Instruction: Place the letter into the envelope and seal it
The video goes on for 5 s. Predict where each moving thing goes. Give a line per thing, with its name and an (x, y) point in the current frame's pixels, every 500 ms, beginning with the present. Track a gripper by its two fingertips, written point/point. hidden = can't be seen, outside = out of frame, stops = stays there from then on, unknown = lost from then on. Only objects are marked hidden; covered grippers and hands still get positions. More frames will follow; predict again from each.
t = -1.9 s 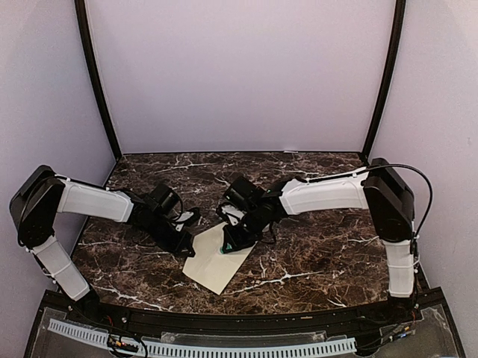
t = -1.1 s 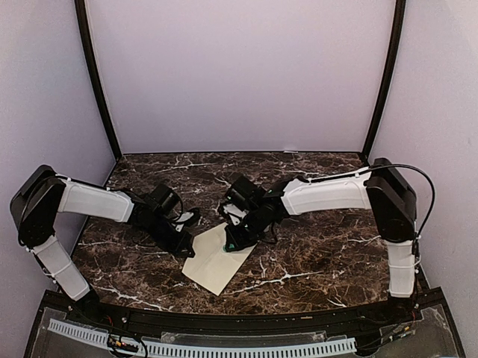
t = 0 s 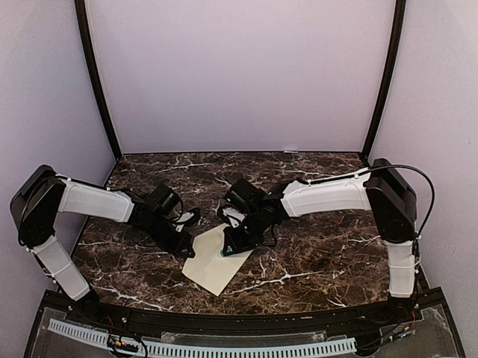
cream envelope: (217, 259) (218, 258) (212, 246) (211, 243) (211, 243) (211, 243) (215, 244) (223, 247) (226, 249) (229, 250) (231, 251)
green and white glue stick: (228, 248) (235, 241) (235, 229) (237, 207) (240, 197) (243, 197) (243, 200) (243, 202) (250, 218) (250, 224) (251, 232)
robot's left gripper: (193, 256)/(193, 256) (193, 255)/(193, 255) (189, 244)/(189, 244) (175, 236)/(190, 240) (164, 224)/(175, 224) (171, 230)/(180, 230) (187, 228)/(193, 229) (198, 230)/(203, 230) (203, 232)/(208, 233) (206, 234)/(211, 235) (209, 235)/(214, 236)
robot's right gripper: (227, 253)/(232, 252) (234, 246)/(239, 245) (232, 234)/(237, 233) (234, 207)/(240, 206) (236, 198)/(241, 197) (239, 198)/(244, 197) (239, 199)/(244, 199) (240, 203)/(245, 202) (243, 211)/(248, 210) (246, 225)/(250, 225) (247, 231)/(251, 232)

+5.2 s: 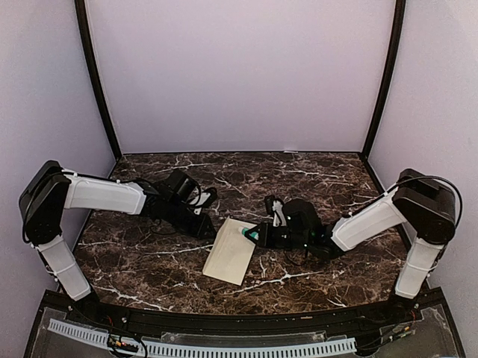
green and white glue stick: (252, 234) (254, 240) (254, 241) (255, 242) (256, 240) (261, 223) (266, 217) (269, 218) stops
robot's left gripper: (212, 235)/(216, 236) (215, 236)/(219, 237) (217, 236)/(221, 237) (226, 243)/(230, 244) (229, 250)/(233, 251) (229, 249)/(233, 250) (232, 247)/(235, 247) (236, 248)/(239, 248) stops
robot's right gripper: (247, 233)/(251, 234) (247, 240)/(252, 241) (250, 241)/(253, 243) (250, 241)/(254, 243) (251, 241)/(255, 242) (256, 219)/(260, 220) (263, 216)/(267, 217) (264, 218)/(269, 219) stops

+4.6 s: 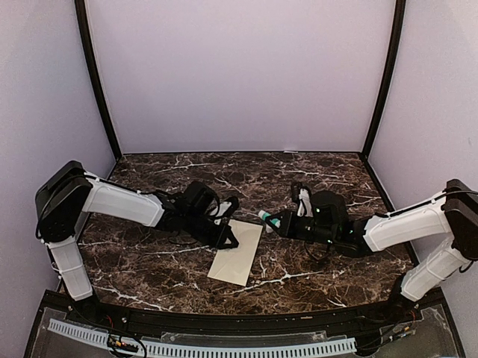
robot's left gripper: (235, 245)/(237, 245) (236, 250)/(238, 251) (238, 245)/(240, 246) (239, 246)/(241, 246) (240, 245)/(242, 246) (242, 237)/(244, 238) (243, 240)/(244, 241) (242, 239)/(243, 239) (237, 241)/(239, 241) (238, 245)/(240, 245) (241, 248)/(242, 248)

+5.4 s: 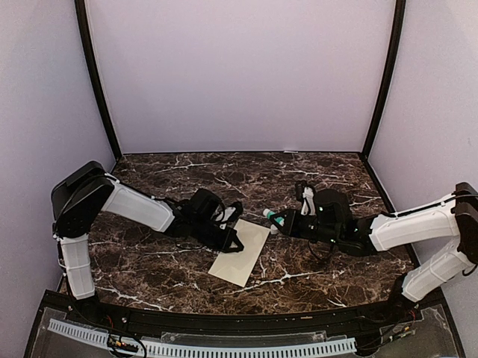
robot's left gripper: (241, 249)/(242, 249) (241, 249)/(242, 249) (232, 251)/(233, 251) (229, 261)/(230, 261) (237, 248)/(238, 248) (242, 253)/(242, 253) (244, 252)/(244, 252) (244, 251)/(245, 251) (246, 248)/(246, 248) stops

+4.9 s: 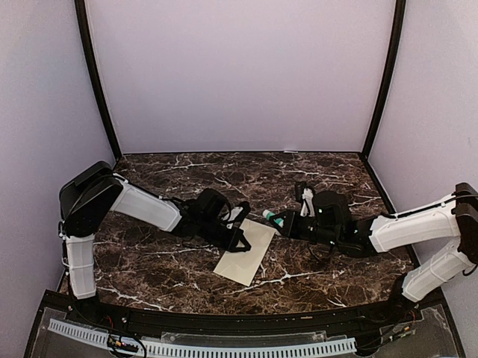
green and white glue stick: (275, 219) (276, 200) (255, 156) (233, 143) (228, 146) (224, 150) (222, 176) (224, 234) (195, 253) (165, 253) (148, 252)
robot's left gripper: (248, 248)/(249, 248) (230, 213)/(238, 215) (209, 157)/(220, 155) (213, 143)/(216, 136) (222, 145)/(223, 137) (225, 143)/(225, 138) (225, 142)/(225, 138) (226, 144)/(225, 138) (202, 171)/(213, 168) (164, 231)/(186, 230) (146, 248)/(166, 244)
robot's right gripper: (271, 219)/(275, 220) (272, 203)/(276, 204) (252, 156)/(257, 156) (228, 141)/(234, 140) (221, 147)/(228, 145) (215, 150)/(223, 147) (215, 152)/(223, 149) (218, 150)/(226, 147) (235, 161)/(250, 158) (248, 193)/(264, 191) (253, 193)/(269, 192)

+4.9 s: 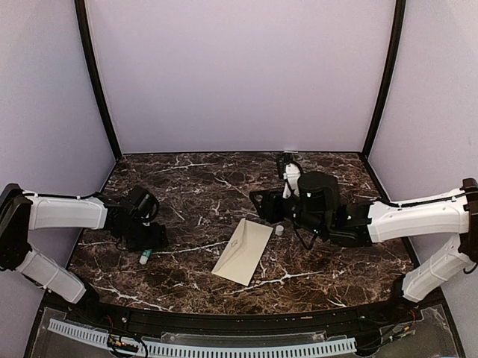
green and white glue stick: (147, 251) (151, 253) (154, 254) (163, 233) (169, 216) (180, 213) (205, 231) (212, 237) (212, 229) (212, 224) (212, 223)
robot's left gripper: (145, 246)/(168, 243) (150, 248)/(161, 246) (153, 247)/(160, 247) (169, 223)/(176, 222) (173, 202)/(179, 202) (181, 194)/(186, 194) (216, 225)/(220, 224) (218, 224)/(222, 223) (218, 215)/(222, 214) (218, 210)/(221, 208) (218, 208)/(221, 206)
robot's right gripper: (251, 193)/(267, 192) (254, 193)/(269, 192) (252, 202)/(267, 200) (232, 225)/(242, 222) (229, 236)/(237, 235) (234, 246)/(240, 246) (233, 246)/(239, 246) (238, 240)/(247, 242) (230, 227)/(237, 230) (211, 221)/(216, 223) (209, 222)/(212, 224)

